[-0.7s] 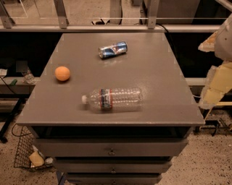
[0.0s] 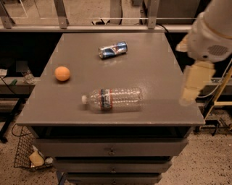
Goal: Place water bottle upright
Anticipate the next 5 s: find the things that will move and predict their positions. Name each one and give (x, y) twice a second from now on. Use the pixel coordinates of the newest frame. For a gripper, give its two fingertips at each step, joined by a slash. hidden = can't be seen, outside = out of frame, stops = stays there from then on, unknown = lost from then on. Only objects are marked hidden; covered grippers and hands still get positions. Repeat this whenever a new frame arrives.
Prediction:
clear plastic water bottle: (114, 99) (114, 99) (114, 99) (114, 99) (114, 99) (116, 91) (118, 83) (123, 72) (129, 66) (135, 63) (138, 64)
robot gripper with yellow fingers: (185, 104)/(177, 49) (158, 108)/(153, 55) (132, 112)/(128, 62) (125, 115)/(120, 73) (120, 115)/(116, 81) (120, 104)/(119, 78) (121, 93)/(121, 75) (124, 81)/(125, 66) (127, 75)/(127, 60) (131, 73)/(131, 58) (132, 74)/(132, 60)

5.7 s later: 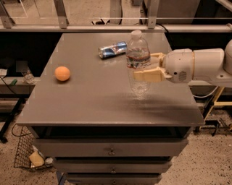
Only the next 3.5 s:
clear plastic water bottle: (138, 64) (137, 69) (135, 73) (134, 76) (134, 77) (133, 77) stops
robot gripper with yellow fingers: (133, 76)/(134, 61) (131, 80)/(132, 65) (129, 84)/(130, 69) (127, 87)/(129, 72) (127, 88)/(129, 73) (125, 89)/(129, 73) (122, 91)/(130, 72) (124, 99)/(132, 63)

